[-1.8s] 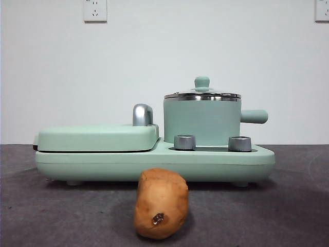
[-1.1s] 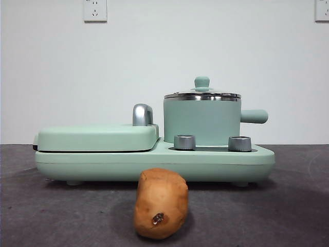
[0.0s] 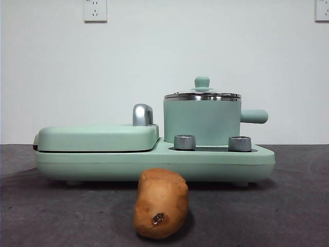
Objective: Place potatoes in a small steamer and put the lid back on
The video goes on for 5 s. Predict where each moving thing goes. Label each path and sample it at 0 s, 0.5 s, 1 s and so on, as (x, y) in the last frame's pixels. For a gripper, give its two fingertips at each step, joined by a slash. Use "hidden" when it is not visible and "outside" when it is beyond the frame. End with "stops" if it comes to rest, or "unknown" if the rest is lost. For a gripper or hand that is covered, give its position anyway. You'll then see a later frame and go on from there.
glass lid with green knob: (203, 91) (203, 91) (203, 91) (203, 91) (203, 91) (203, 91) (203, 91) (203, 91) (203, 91) (202, 79) (190, 44)
left gripper: outside outside (72, 12)/(95, 0) (80, 15)/(105, 0) (90, 19)/(117, 0) (118, 38)/(147, 11) (166, 64)/(194, 39) (194, 79)/(222, 69) (194, 88)/(217, 85) (194, 73)/(210, 71) (192, 47)/(209, 45)
right gripper: outside outside outside outside (253, 3)/(287, 25) (238, 4)/(273, 35) (248, 0)/(282, 25) (251, 0)/(286, 20) (251, 0)/(286, 21) (252, 0)/(287, 21) (248, 0)/(283, 24)

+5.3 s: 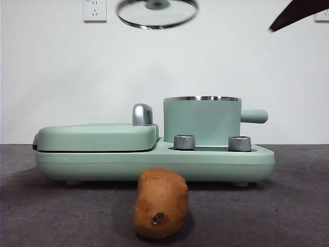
orange-brown potato: (161, 203) (161, 203) (161, 203) (159, 202) (156, 201) (175, 130) (201, 82) hidden hidden hidden hidden
glass lid with green knob: (157, 10) (114, 0) (101, 3) (87, 5) (80, 1) (77, 1) (76, 1) (75, 1) (76, 1) (90, 0) (119, 5)
right gripper: (231, 0)/(270, 30) (150, 77)/(215, 106) (125, 161)/(200, 174) (125, 189)/(192, 192) (129, 207)/(182, 200) (154, 134)/(196, 132) (187, 85)/(214, 86) (190, 104)/(217, 105) (188, 73)/(221, 81) outside outside

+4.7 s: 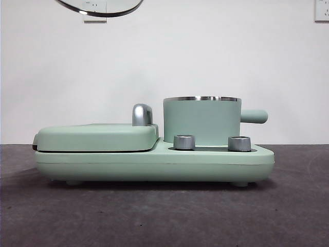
glass lid with green knob: (98, 0) (133, 8) (163, 35) (183, 62) (197, 81) (200, 89) (203, 88) (203, 90) stops
left gripper: outside outside (164, 38)/(184, 35) (173, 52)/(192, 50) (189, 75)/(206, 73) (193, 84)/(209, 83) (195, 84)/(212, 82) (195, 86)/(212, 85) (191, 89)/(215, 87) (169, 54)/(202, 43) (92, 28)/(132, 7)

